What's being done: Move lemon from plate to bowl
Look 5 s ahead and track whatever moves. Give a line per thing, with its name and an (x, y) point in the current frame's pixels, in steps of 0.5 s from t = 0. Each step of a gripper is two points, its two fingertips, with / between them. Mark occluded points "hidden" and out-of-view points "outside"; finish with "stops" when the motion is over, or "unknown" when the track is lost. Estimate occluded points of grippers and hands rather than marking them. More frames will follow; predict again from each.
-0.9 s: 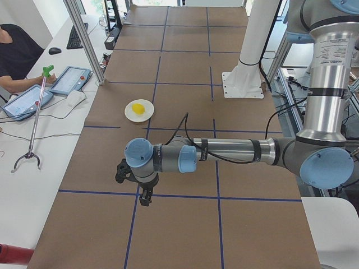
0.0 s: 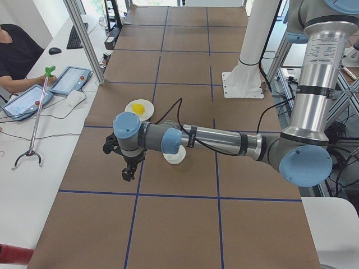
yellow lemon: (138, 109) hidden (138, 109) (138, 109) (138, 109) (138, 109) (138, 109) (136, 109) (134, 109) (145, 119) (154, 129)
black robot gripper: (127, 181)/(130, 177) (122, 150)/(124, 147) (127, 125)/(129, 122) (128, 115)/(130, 112) (130, 111)/(131, 107) (133, 113)/(134, 108) (136, 115)/(137, 110) (135, 115)/(136, 110) (133, 114)/(134, 110) (145, 125)/(146, 120) (156, 136)/(157, 130)

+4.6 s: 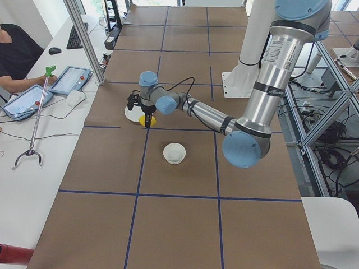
yellow lemon: (147, 120) (156, 130) (165, 140) (173, 150) (174, 154) (174, 154) (174, 154) (174, 154) hidden hidden hidden
black robot gripper: (148, 127)/(149, 122) (157, 137)/(158, 131) (167, 147)/(168, 141) (177, 157)/(177, 151) (177, 159)/(177, 153) (170, 162)/(171, 157) (163, 167)/(164, 161) (160, 181)/(161, 175) (160, 193)/(161, 187) (160, 199)/(161, 194) (160, 202)/(161, 197)

